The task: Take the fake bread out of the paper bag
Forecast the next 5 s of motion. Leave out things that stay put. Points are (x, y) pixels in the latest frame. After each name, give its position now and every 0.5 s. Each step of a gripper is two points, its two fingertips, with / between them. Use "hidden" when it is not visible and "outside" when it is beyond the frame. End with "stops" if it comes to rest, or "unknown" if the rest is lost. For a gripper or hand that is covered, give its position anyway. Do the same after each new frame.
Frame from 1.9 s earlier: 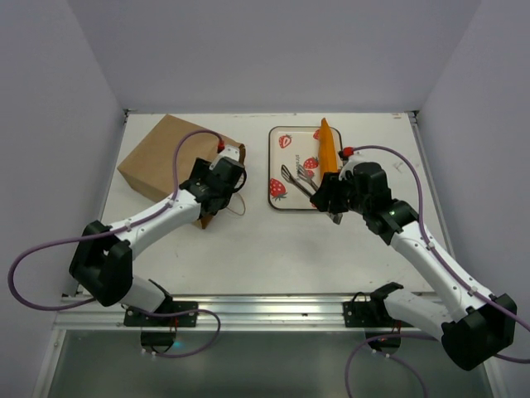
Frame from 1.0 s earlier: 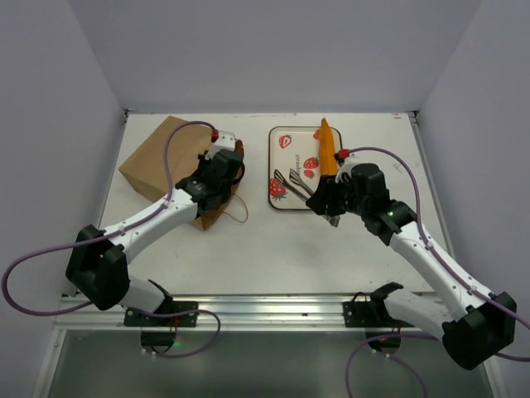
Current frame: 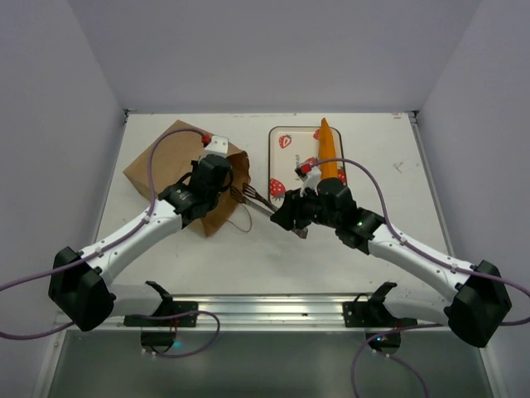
metal tongs: (270, 211) (261, 208) (250, 199) (242, 189) (238, 189) (232, 184) (231, 183) (237, 184) (245, 188) (260, 198) (271, 204)
robot's right gripper: (271, 217)/(281, 213) (261, 216)/(271, 211) (251, 206)/(262, 202) (241, 195)/(253, 191) (239, 196)/(251, 192) (235, 191)/(245, 188) (235, 190)/(242, 188) (240, 190)/(248, 188) (247, 193)/(255, 191) (259, 202)/(267, 200) (269, 211)/(277, 209)

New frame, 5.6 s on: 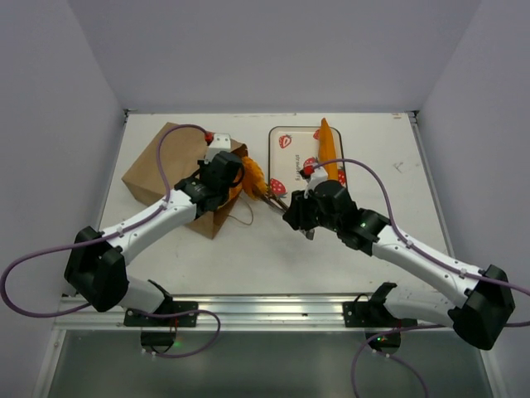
metal tongs: (283, 210) (293, 200) (303, 190) (318, 171) (321, 161) (323, 156) (325, 154) (326, 152) (333, 149) (335, 161) (314, 189)
ring-shaped fake bread: (253, 177) (263, 165) (274, 152) (297, 137) (308, 135) (312, 130) (316, 129) stops
robot's right gripper: (284, 216)/(292, 213) (296, 216)/(304, 213) (304, 195)/(313, 192) (317, 176)/(326, 177) (320, 165)/(328, 168) (322, 160)/(330, 162) (323, 155)/(334, 159) (323, 155)/(335, 159) (331, 151)/(344, 155) (334, 165)/(347, 168) (311, 196)/(323, 196)

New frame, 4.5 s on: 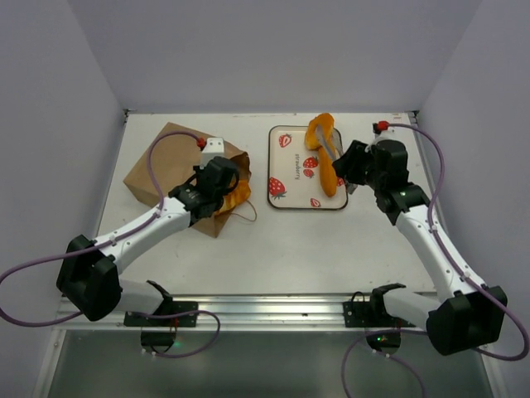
metal tongs: (336, 159) (315, 188) (295, 207) (291, 214) (280, 217) (271, 212) (268, 210) (271, 207) (283, 207) (297, 205) (314, 184)
braided fake loaf: (229, 197) (230, 199) (233, 200) (229, 203) (227, 205) (227, 205) (226, 204) (228, 202) (235, 202) (246, 200) (264, 177)
robot's left gripper: (211, 180)/(211, 180) (210, 178)/(210, 178) (208, 172)/(208, 172) (210, 186)/(210, 186) (208, 185)/(208, 185) (209, 186)/(209, 186) (209, 186)/(209, 186) (208, 186)/(208, 186) (202, 187)/(202, 187) (197, 185)/(197, 185) (196, 185)/(196, 185)
robot's right gripper: (335, 163)/(348, 166) (313, 195)/(325, 194) (295, 213)/(307, 210) (292, 221)/(304, 219) (280, 221)/(291, 220) (271, 216)/(283, 215) (268, 215)/(277, 215) (271, 210)/(278, 210) (280, 214)/(287, 214) (299, 208)/(306, 208) (313, 190)/(320, 190)

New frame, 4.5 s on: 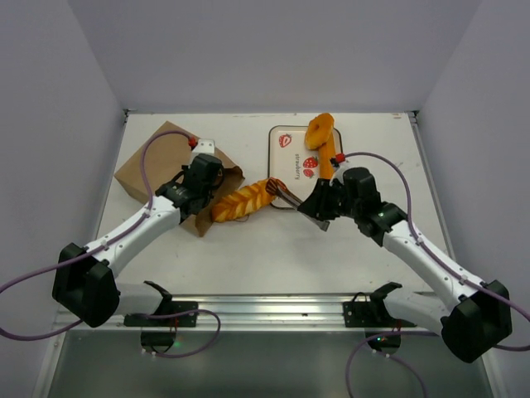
metal tongs: (297, 205) (314, 184) (331, 163) (346, 146) (349, 143) (345, 146) (341, 159) (341, 161) (343, 160) (326, 176) (291, 208)
braided fake loaf: (247, 200) (265, 176) (283, 152) (303, 135) (311, 134) (311, 135) (307, 147) (308, 151) stops
robot's right gripper: (299, 208)/(306, 208) (313, 190)/(320, 190) (335, 163)/(342, 165) (347, 148)/(355, 150) (348, 146)/(357, 149) (342, 151)/(350, 153) (339, 162)/(347, 165) (338, 164)/(350, 168) (340, 163)/(354, 167) (325, 178)/(338, 180) (291, 214)/(302, 211)

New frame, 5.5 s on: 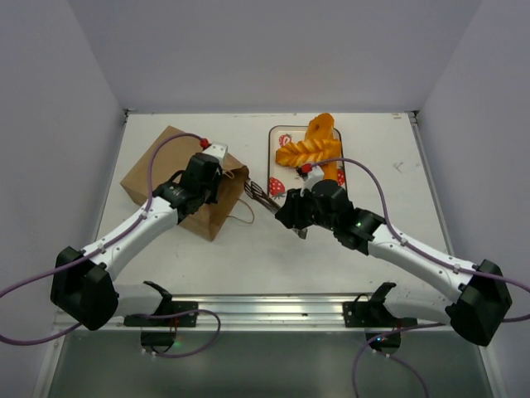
metal tongs: (276, 209) (263, 208) (250, 200) (249, 190) (241, 192) (232, 195) (227, 192) (222, 188) (219, 189) (221, 192) (231, 197)
robot's right gripper: (276, 215)/(284, 212) (265, 215)/(270, 213) (250, 202)/(255, 200) (249, 195)/(254, 194) (244, 196)/(250, 196) (235, 201)/(244, 201) (229, 200)/(239, 200) (225, 196)/(235, 196) (223, 196)/(233, 196) (226, 200)/(232, 200) (234, 204)/(240, 204)

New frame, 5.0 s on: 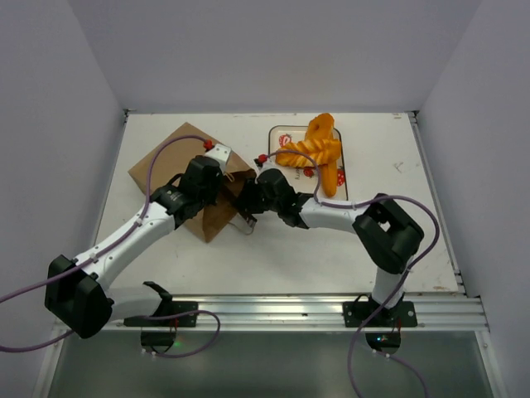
metal tongs: (230, 197) (247, 206) (271, 215) (295, 225) (314, 231) (324, 228) (333, 214) (329, 205) (320, 201) (317, 198) (317, 197)
fake bread slice: hidden (212, 190) (230, 195) (254, 203) (275, 209) (289, 205) (302, 191) (301, 185) (290, 182) stops
robot's right gripper: (234, 204)/(240, 204) (249, 210)/(255, 210) (273, 220)/(278, 219) (298, 231)/(304, 230) (316, 237)/(322, 236) (323, 234)/(330, 233) (333, 217)/(340, 218) (329, 208)/(336, 209) (319, 202)/(325, 203) stops

